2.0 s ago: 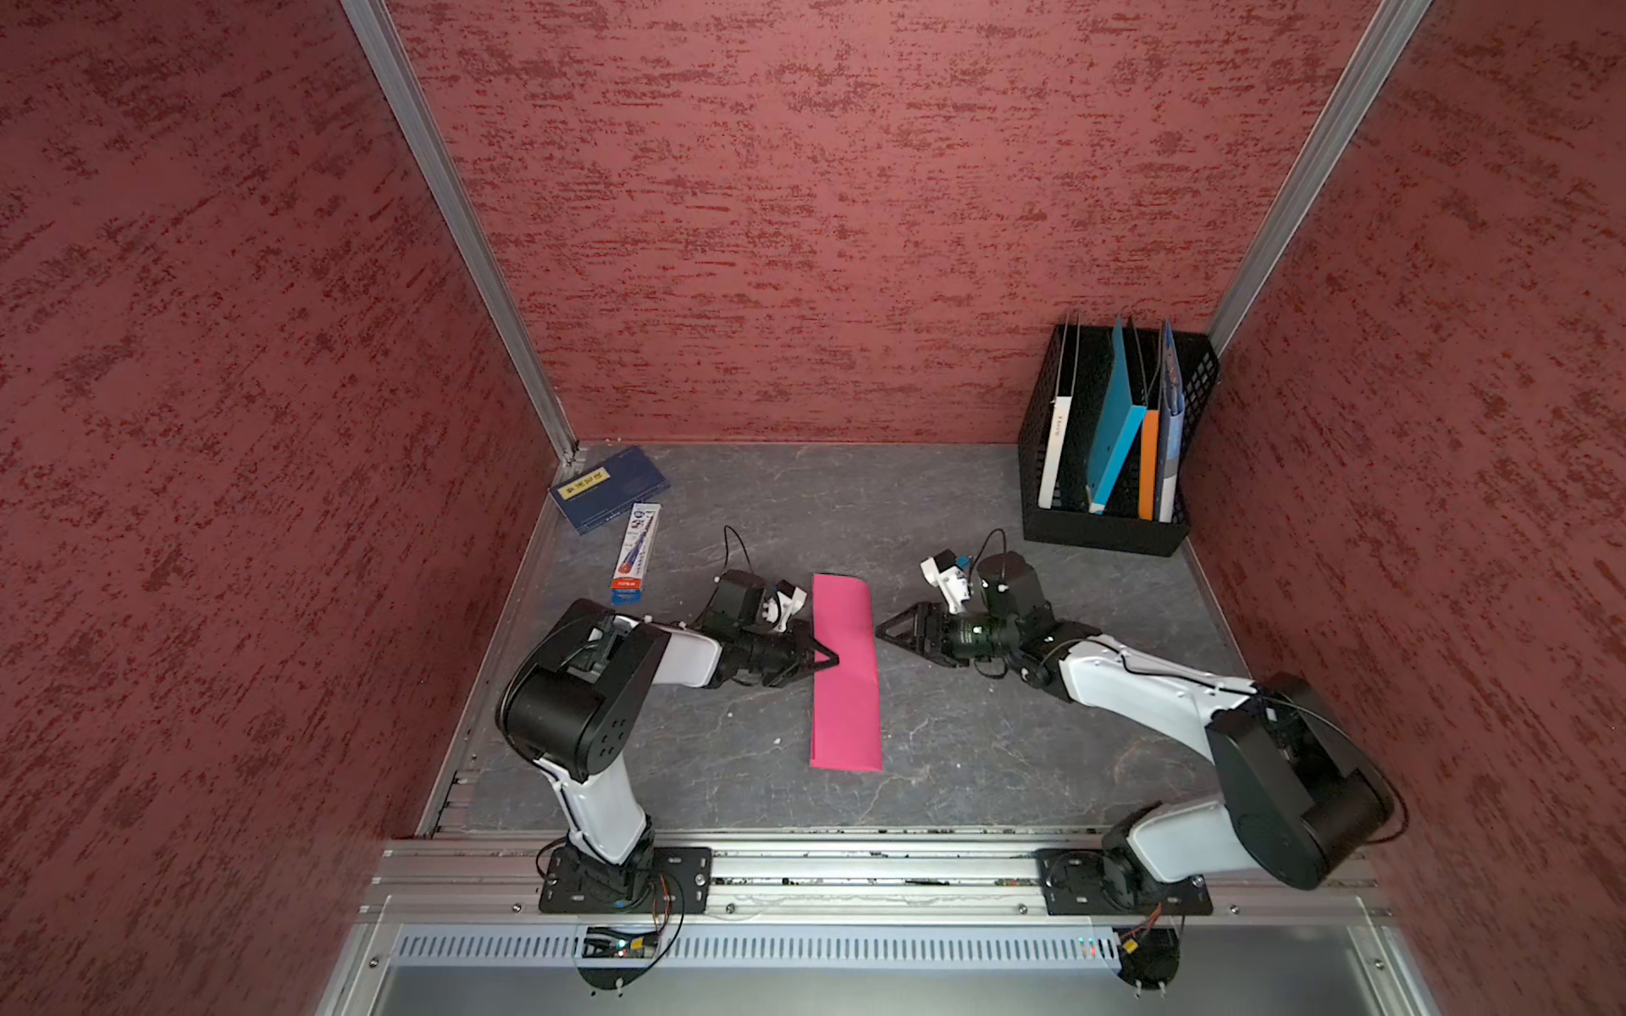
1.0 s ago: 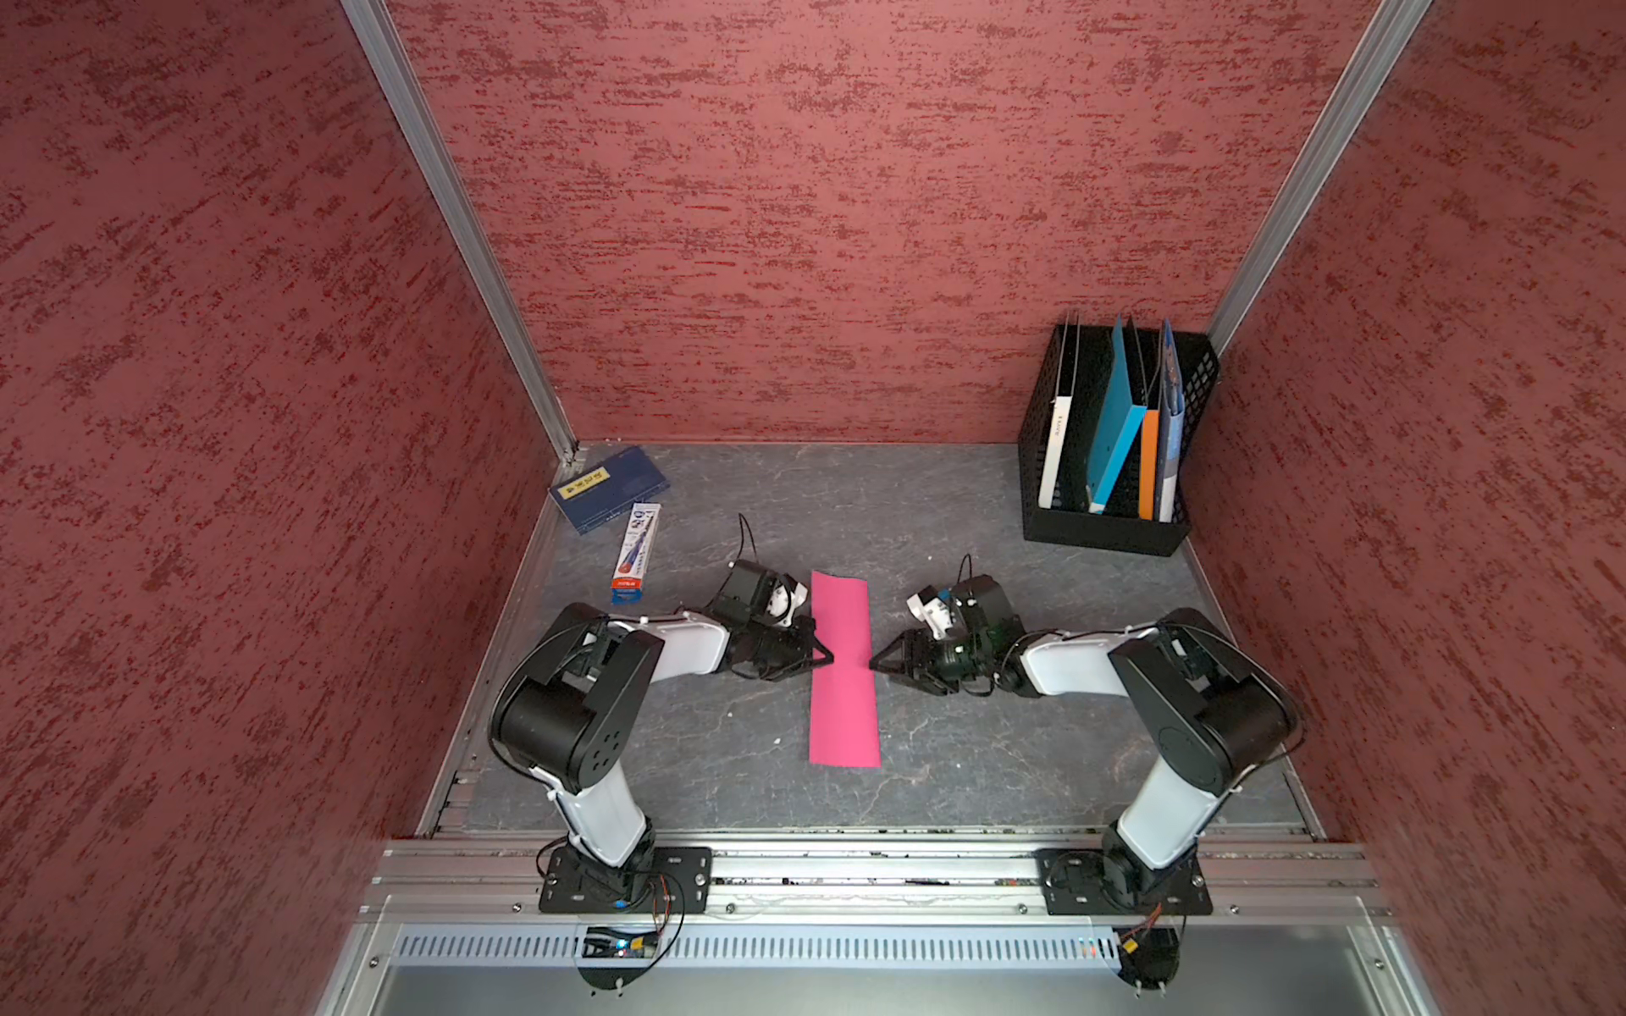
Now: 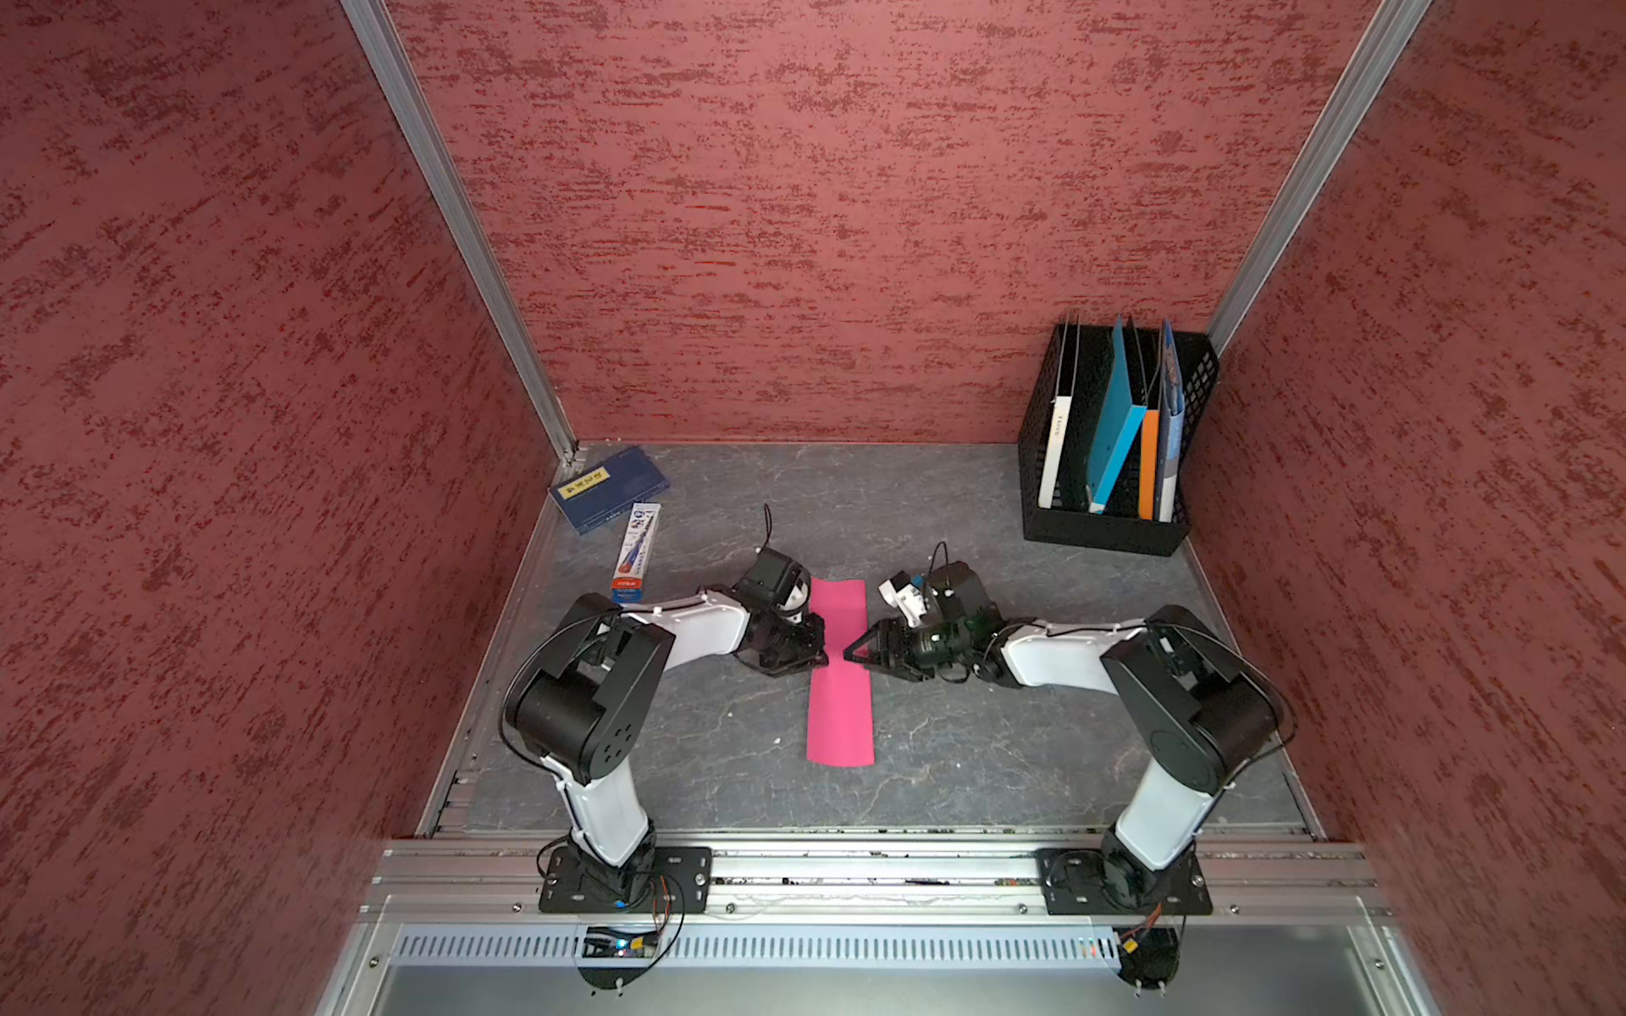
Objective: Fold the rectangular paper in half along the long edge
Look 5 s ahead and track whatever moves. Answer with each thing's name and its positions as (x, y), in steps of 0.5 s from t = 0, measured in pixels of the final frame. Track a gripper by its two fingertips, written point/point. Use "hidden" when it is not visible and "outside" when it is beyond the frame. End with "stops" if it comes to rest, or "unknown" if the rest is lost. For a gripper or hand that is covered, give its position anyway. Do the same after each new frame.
robot's right gripper: (845, 656)/(863, 665) (830, 624)/(849, 634) (889, 551)/(901, 551) (888, 626)/(888, 626) (858, 648)/(858, 648) (860, 670)/(860, 670) (862, 659)/(862, 659) (869, 659)/(869, 659) (848, 619)/(848, 619) (849, 608)/(849, 608) (897, 609)/(897, 609)

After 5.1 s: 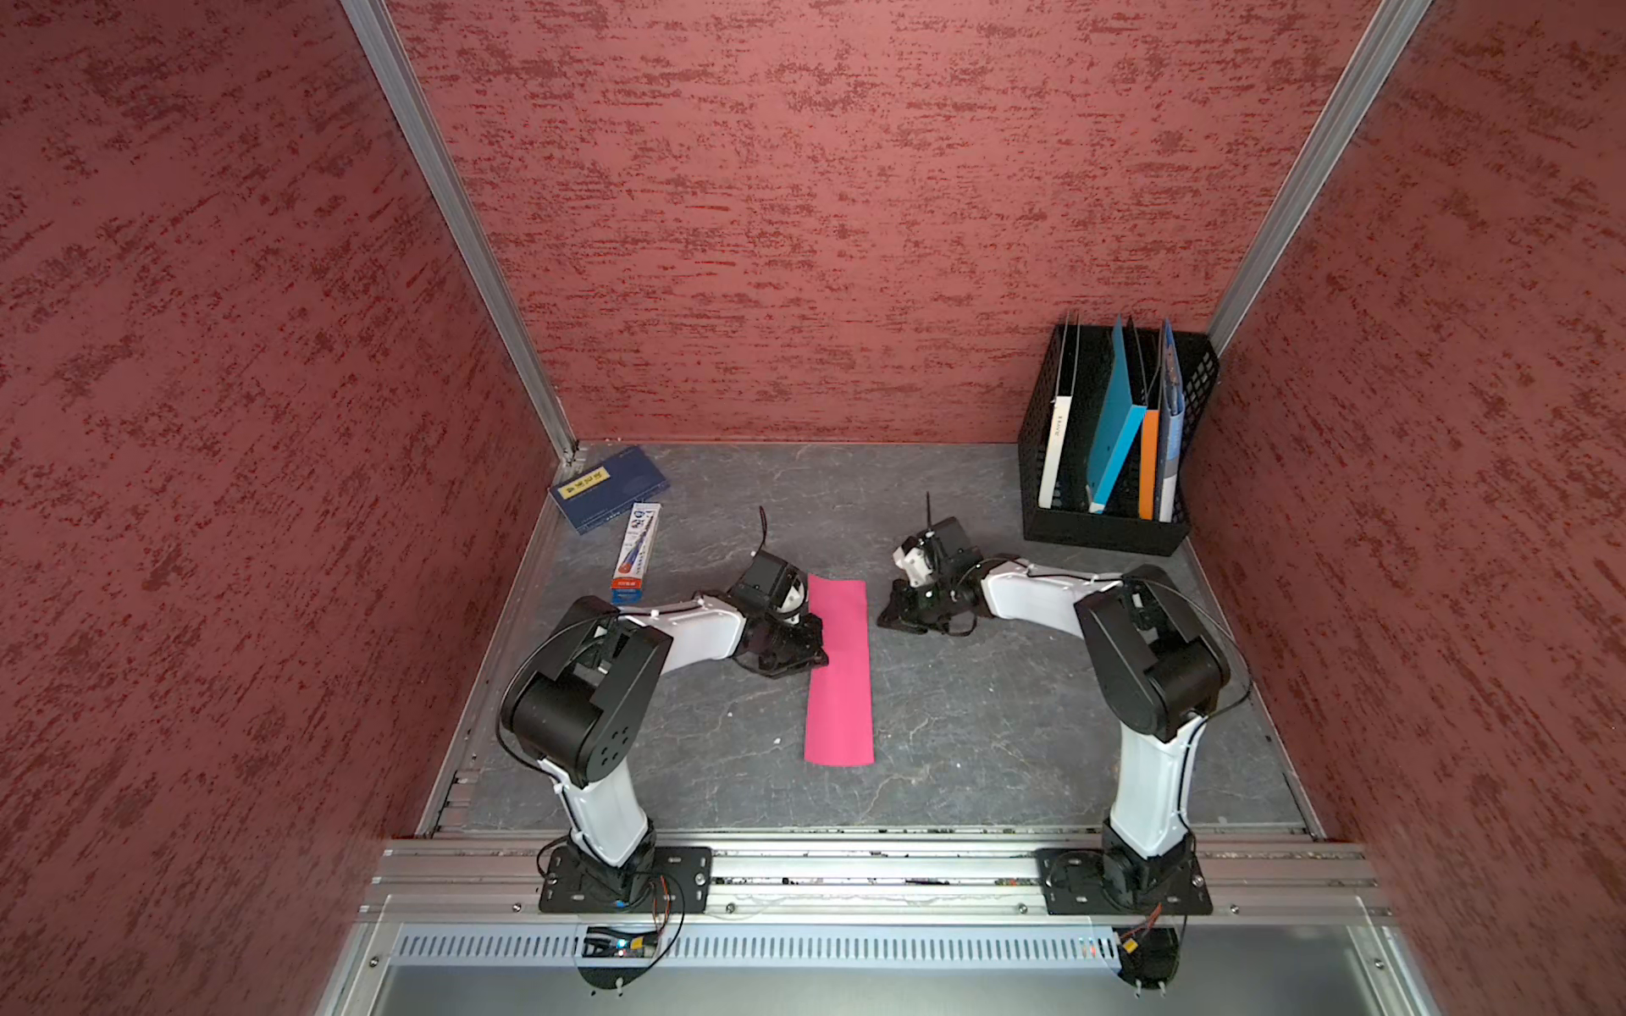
robot's left gripper: (826, 662)/(827, 662) (826, 662)/(827, 662) (826, 663)/(826, 662) (828, 664)/(828, 664) (828, 662)/(828, 661) (826, 662)/(827, 661) (821, 664)/(822, 664) (821, 664)/(822, 663) (817, 666)/(838, 658) (731, 613)/(791, 599) (613, 583)/(681, 575)
robot's right gripper: (877, 624)/(877, 624) (848, 649)/(848, 649) (920, 645)/(920, 645) (849, 685)/(849, 685) (889, 686)/(889, 686) (857, 709)/(857, 709) (844, 730)/(844, 730) (904, 737)/(904, 737) (866, 693)/(877, 692) (962, 580)/(1030, 582) (1062, 596)/(1130, 604)

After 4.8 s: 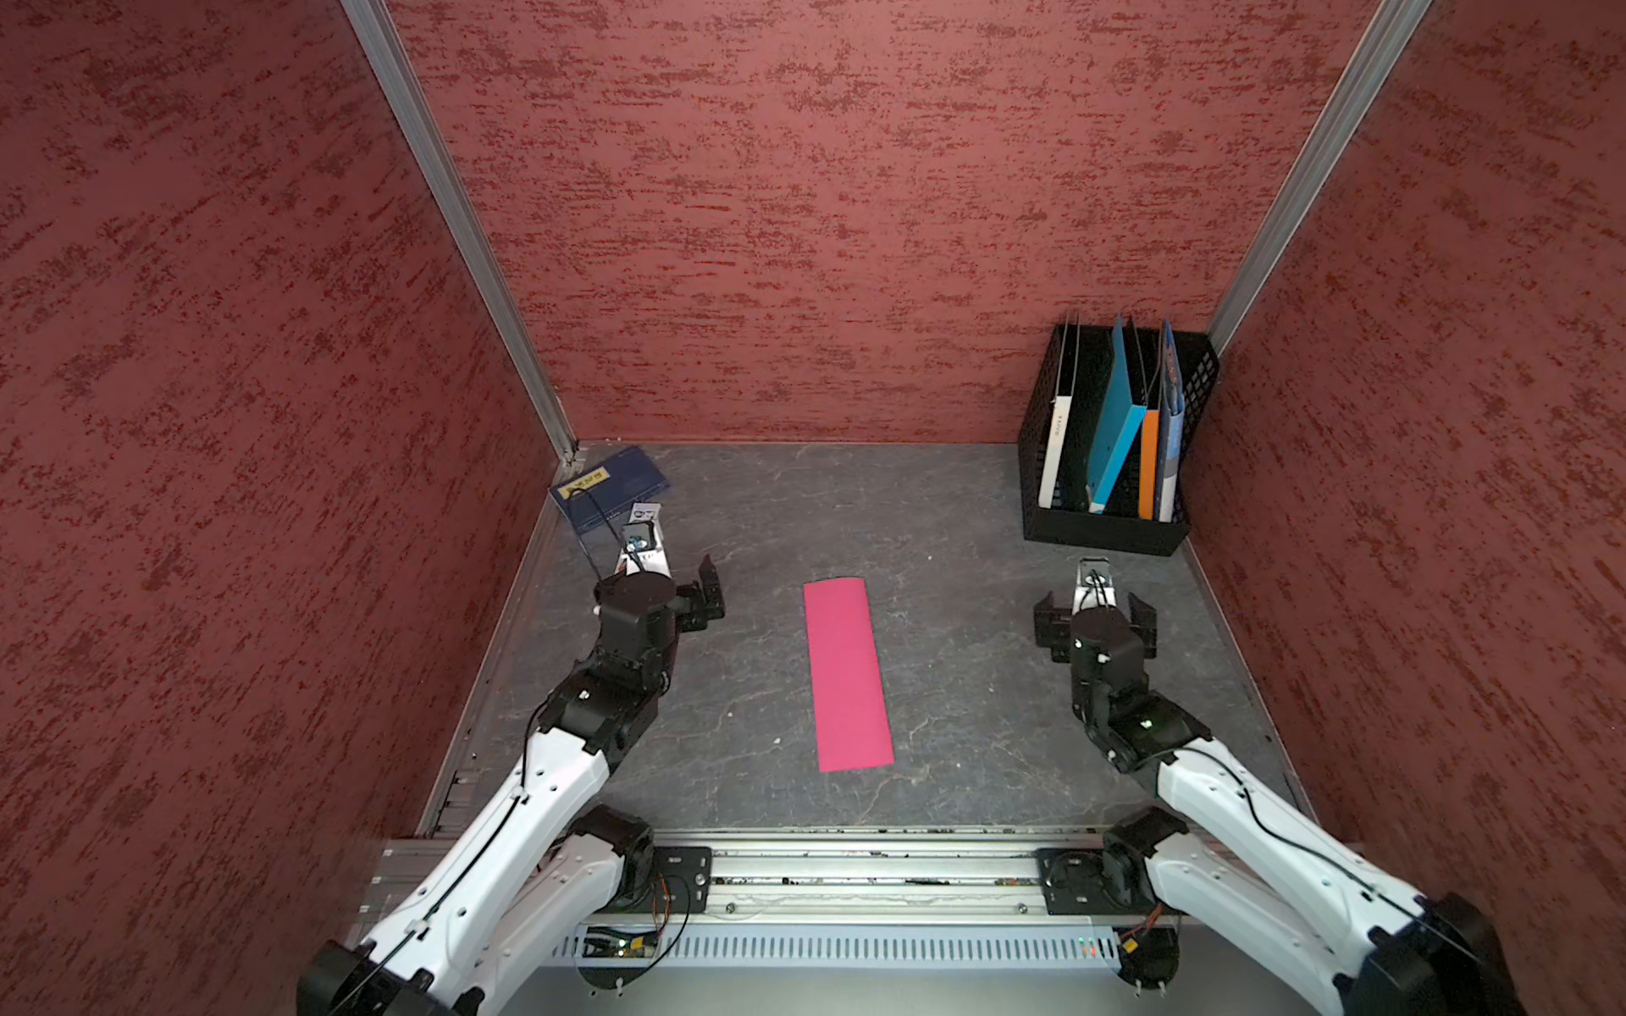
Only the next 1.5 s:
robot's right gripper: (1051, 596)/(1122, 597) (1038, 579)/(1098, 583) (1034, 562)/(1092, 564) (1020, 568)/(1076, 563)

